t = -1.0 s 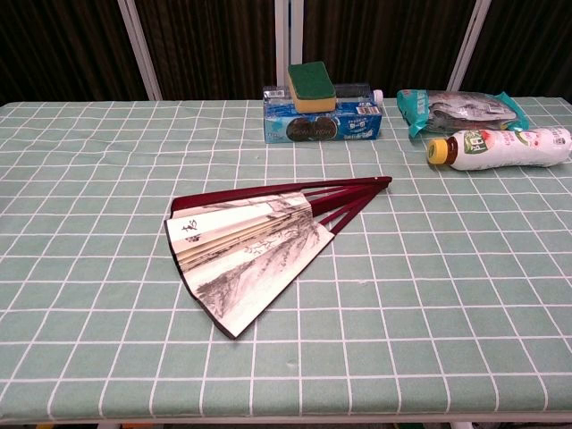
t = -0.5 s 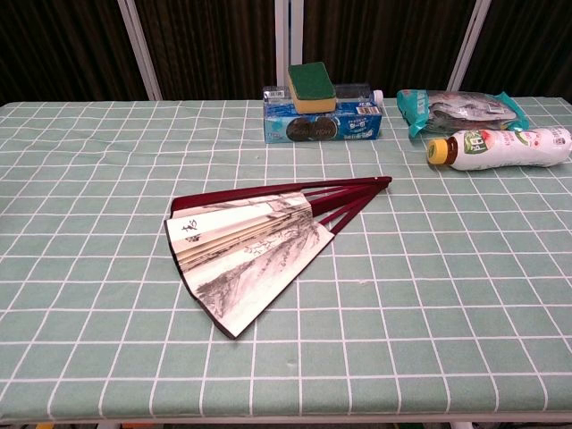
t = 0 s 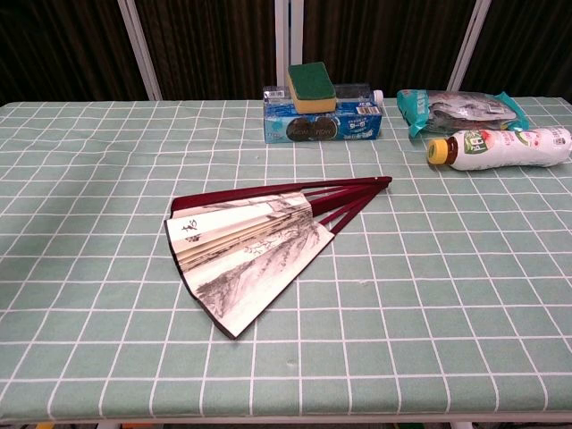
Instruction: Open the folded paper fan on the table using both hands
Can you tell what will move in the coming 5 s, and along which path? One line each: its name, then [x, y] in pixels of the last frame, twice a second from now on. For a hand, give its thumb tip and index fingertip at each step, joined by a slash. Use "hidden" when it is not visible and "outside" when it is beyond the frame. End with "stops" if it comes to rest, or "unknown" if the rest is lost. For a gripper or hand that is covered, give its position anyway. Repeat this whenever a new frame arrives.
paper folding fan with dark red ribs: [259, 243] [259, 243] [259, 243] [259, 243] [255, 247] [244, 255] [221, 246] [174, 207] [156, 109] [187, 65] [195, 58]
left robot hand: outside [160, 154]/[200, 101] [233, 187]/[265, 151] [267, 194]/[289, 168] [272, 202]/[290, 181] [267, 203]/[278, 185] [243, 189]/[249, 174] [218, 142]/[223, 124] [195, 65]/[197, 41] outside outside
right robot hand: outside outside outside outside outside outside outside outside [509, 124]/[492, 95] [414, 120]/[380, 73] [364, 94]/[351, 50]

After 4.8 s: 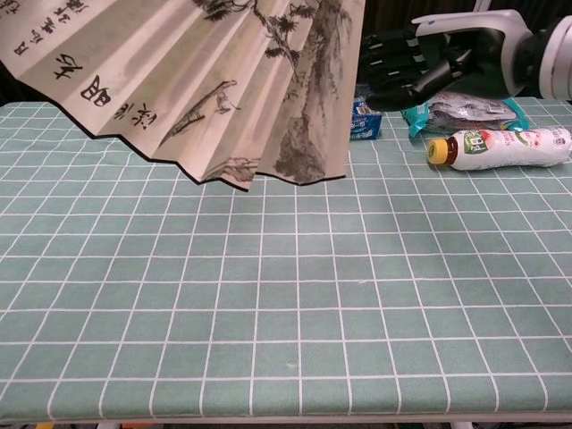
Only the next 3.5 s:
paper folding fan with dark red ribs: [192, 55] [199, 62] [211, 67] [249, 85] [277, 114] [283, 164] [264, 177] [282, 238]
left robot hand: outside outside outside [173, 87]/[177, 54] [183, 117]/[187, 91] [185, 176]/[216, 136] [176, 240]/[264, 156] [186, 248]/[264, 146]
right robot hand: [367, 102]/[350, 54] [359, 82]/[353, 45] [363, 58]/[363, 31] [418, 43]/[405, 19] [456, 65]/[437, 42] [485, 114]/[456, 83] [506, 181]/[468, 105] [534, 181]/[508, 86]

